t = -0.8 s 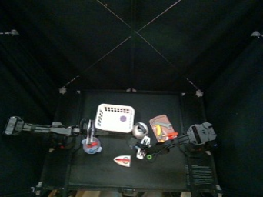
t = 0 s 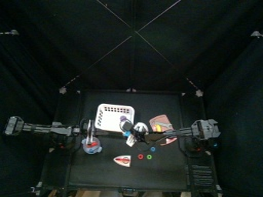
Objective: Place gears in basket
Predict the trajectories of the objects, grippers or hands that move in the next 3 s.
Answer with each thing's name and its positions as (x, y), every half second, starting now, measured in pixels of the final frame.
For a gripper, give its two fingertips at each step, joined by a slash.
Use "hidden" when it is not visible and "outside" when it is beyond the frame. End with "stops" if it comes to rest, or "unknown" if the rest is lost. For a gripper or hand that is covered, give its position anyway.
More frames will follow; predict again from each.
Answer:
light blue gear: (127, 133) (116, 120) (113, 118) hidden hidden hidden hidden
robot's left gripper: (106, 134)/(106, 134) (104, 138)/(104, 138) stops
robot's right gripper: (121, 130)/(126, 123) (111, 123)/(116, 116) stops

